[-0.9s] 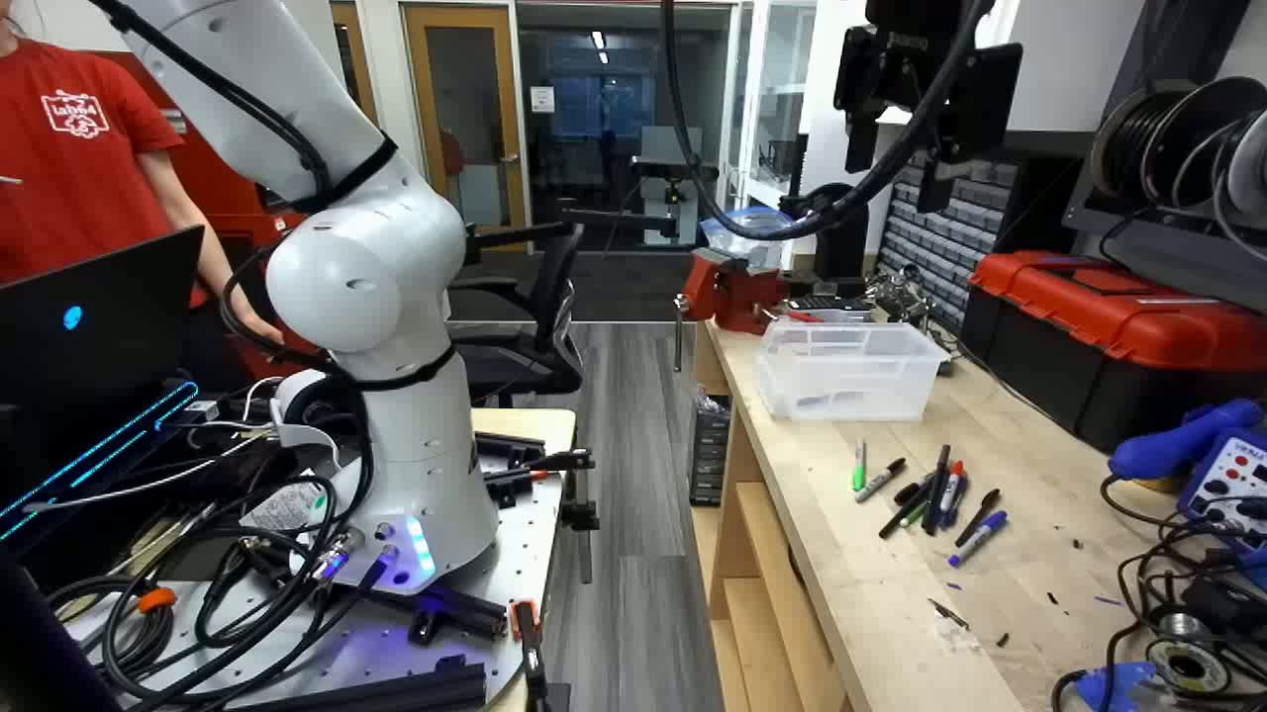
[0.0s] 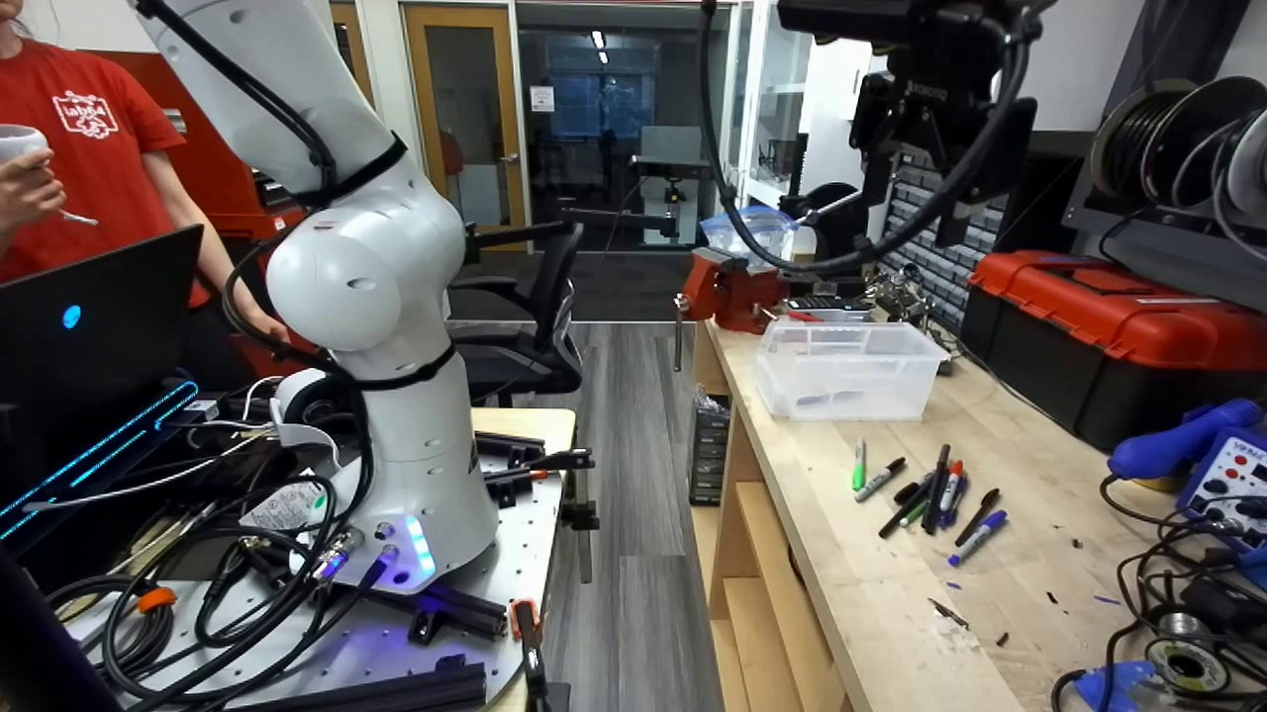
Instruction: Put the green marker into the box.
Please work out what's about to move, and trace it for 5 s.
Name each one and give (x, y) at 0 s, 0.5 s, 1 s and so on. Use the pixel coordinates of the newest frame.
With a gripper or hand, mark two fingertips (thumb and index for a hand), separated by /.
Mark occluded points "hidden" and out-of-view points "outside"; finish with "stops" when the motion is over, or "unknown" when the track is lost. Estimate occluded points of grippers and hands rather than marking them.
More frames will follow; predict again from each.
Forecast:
white VR controller: (16, 156) (69, 195) (104, 221) (124, 231) (127, 241) (53, 119) (58, 121) (70, 138) (85, 168) (92, 187) (89, 196)
human hand on the left: (20, 154)/(51, 152) (76, 193)/(112, 189) (110, 223)/(150, 218) (128, 235)/(169, 227) (129, 245)/(166, 241) (60, 117)/(103, 115) (65, 119)/(107, 115) (76, 136)/(117, 130) (91, 166)/(129, 158) (98, 186)/(136, 179) (93, 196)/(132, 189)
gripper: (944, 243)/(875, 206) (983, 292)/(909, 263) (979, 345)/(909, 318) (961, 390)/(896, 362) (943, 384)/(876, 362) (927, 388)/(860, 369) (924, 389)/(857, 370) (924, 395)/(857, 383) (904, 415)/(840, 404) (890, 442)/(829, 432) (881, 460)/(822, 449)

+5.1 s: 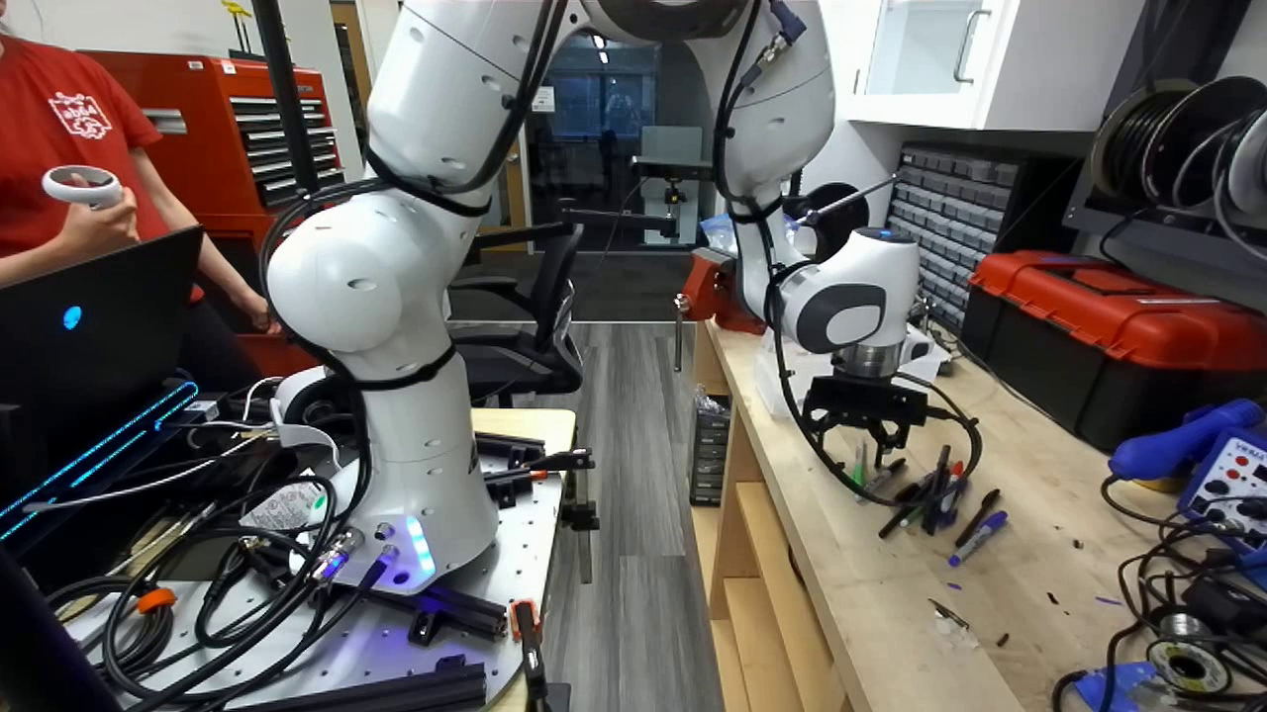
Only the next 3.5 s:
green marker: (859, 467) (862, 463) (864, 460) (870, 421) (877, 357) (864, 325) (850, 347) (839, 389)
white VR controller: (87, 198) (83, 166) (79, 133) (116, 107) (181, 83) (221, 92) (223, 91) (210, 79)
human hand on the left: (91, 198)/(131, 192) (87, 166)/(127, 162) (83, 135)/(122, 132) (118, 109)/(154, 108) (180, 85)/(209, 87) (221, 97)/(248, 97) (223, 96)/(251, 94) (210, 82)/(238, 77)
human hand on the right: (279, 318)/(269, 336) (280, 323)/(270, 341) (281, 327)/(271, 346) (295, 326)/(285, 347) (317, 323)/(307, 346) (330, 314)/(321, 339) stops
gripper: (875, 463)/(822, 452) (868, 461)/(844, 456) (865, 460)/(856, 458) (886, 428)/(878, 426) (895, 359)/(887, 358) (876, 324)/(869, 323) (859, 332)/(853, 331) (863, 341)/(849, 336)

